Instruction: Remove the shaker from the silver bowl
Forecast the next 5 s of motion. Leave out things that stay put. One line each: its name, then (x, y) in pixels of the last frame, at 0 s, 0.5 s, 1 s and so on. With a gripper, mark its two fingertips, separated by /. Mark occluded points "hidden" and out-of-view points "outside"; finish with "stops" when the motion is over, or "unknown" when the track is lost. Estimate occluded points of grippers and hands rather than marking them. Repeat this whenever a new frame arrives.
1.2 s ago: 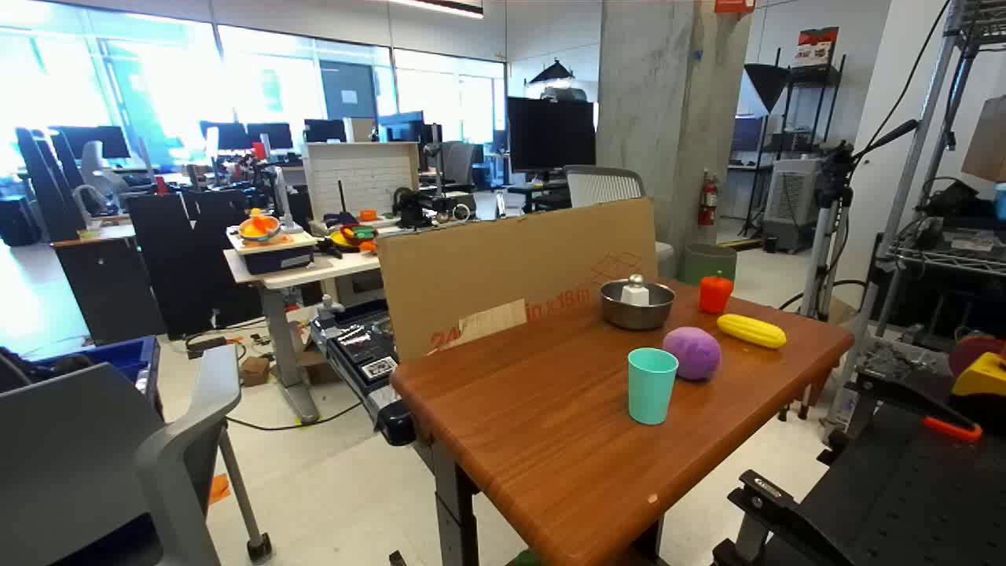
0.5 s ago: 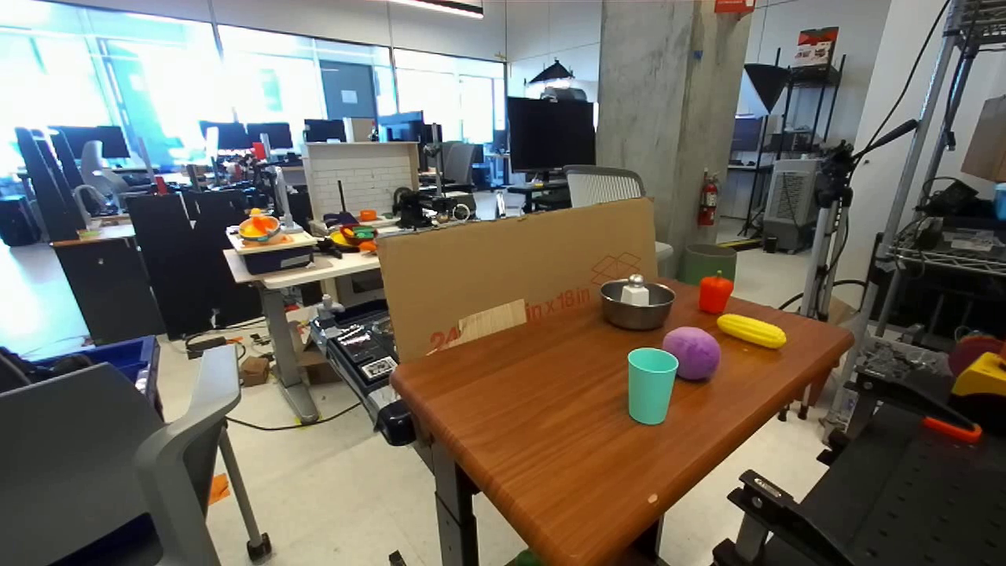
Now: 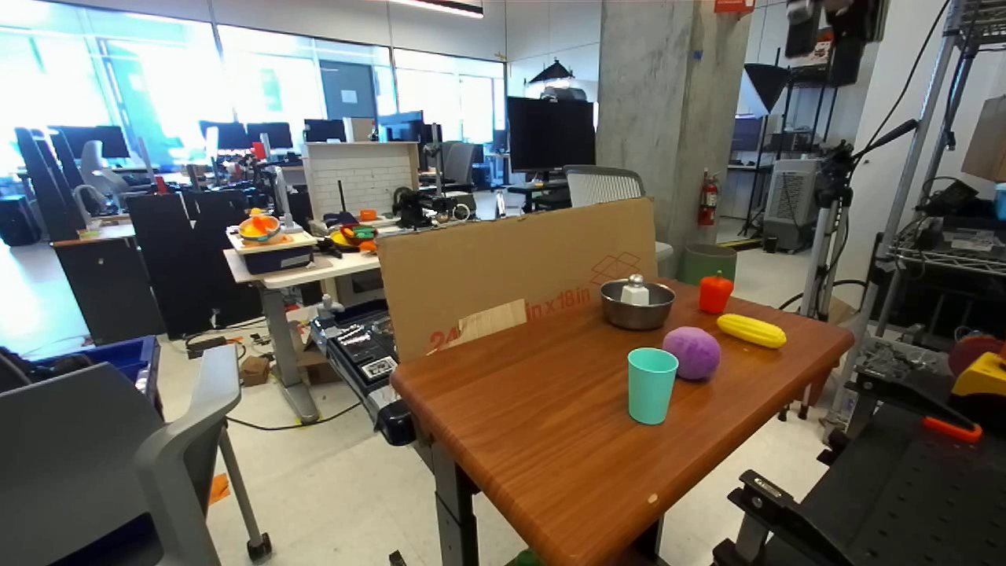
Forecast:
white shaker: (635, 300) (635, 300) (635, 300) (635, 300) (635, 300) (635, 300) (634, 300) (625, 278) (610, 241) (576, 275) (571, 336)
gripper: (842, 88)/(802, 62) (747, 183)/(696, 179) (707, 206)/(655, 209) (695, 231)/(644, 237) (688, 256)/(638, 264) (674, 269)/(624, 279) (653, 283)/(626, 289) (646, 276)/(631, 280) (621, 218)/(603, 221) (588, 249)/(568, 251) (588, 321)/(568, 323)

